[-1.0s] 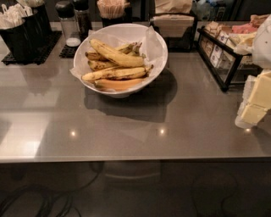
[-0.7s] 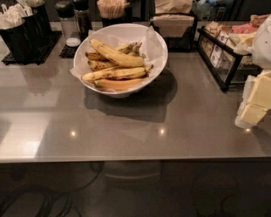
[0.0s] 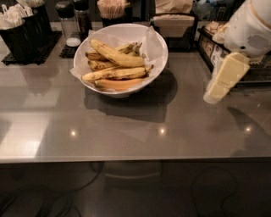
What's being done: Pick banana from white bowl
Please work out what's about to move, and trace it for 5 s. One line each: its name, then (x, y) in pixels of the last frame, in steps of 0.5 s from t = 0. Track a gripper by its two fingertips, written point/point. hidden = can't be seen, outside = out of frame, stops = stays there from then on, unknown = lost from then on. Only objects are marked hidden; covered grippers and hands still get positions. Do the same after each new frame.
robot gripper with yellow fingers: (209, 100)/(214, 39) (195, 88)/(203, 34) (184, 82)/(193, 31) (166, 73)/(173, 24) (148, 62)/(154, 15) (139, 62)/(145, 15) (131, 63)/(138, 18) (119, 64)/(127, 23) (115, 64)/(123, 26) (112, 63)/(120, 32) (110, 64)/(118, 31)

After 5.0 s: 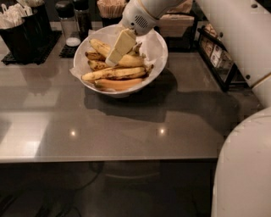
yellow banana: (116, 56) (116, 56) (116, 56) (116, 56) (116, 56) (115, 56) (115, 55) (114, 51) (114, 43) (129, 40) (143, 38)
robot gripper with yellow fingers: (110, 64)/(118, 31) (107, 64)/(116, 33) (107, 65)/(115, 36) (107, 67)/(115, 38) (106, 69)/(115, 40) (107, 65)/(113, 47) (109, 63)/(114, 49) (111, 59)/(115, 45) (113, 51)/(118, 37) (127, 49)/(132, 33) (140, 49)/(146, 31)

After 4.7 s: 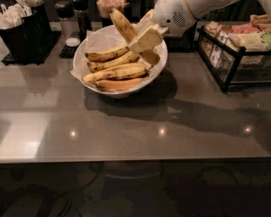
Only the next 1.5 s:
yellow banana: (134, 39) (147, 38) (160, 37) (169, 36)
robot gripper with yellow fingers: (131, 49)/(137, 32) (144, 49)/(151, 31) (157, 50)/(165, 30) (166, 50)/(174, 29)

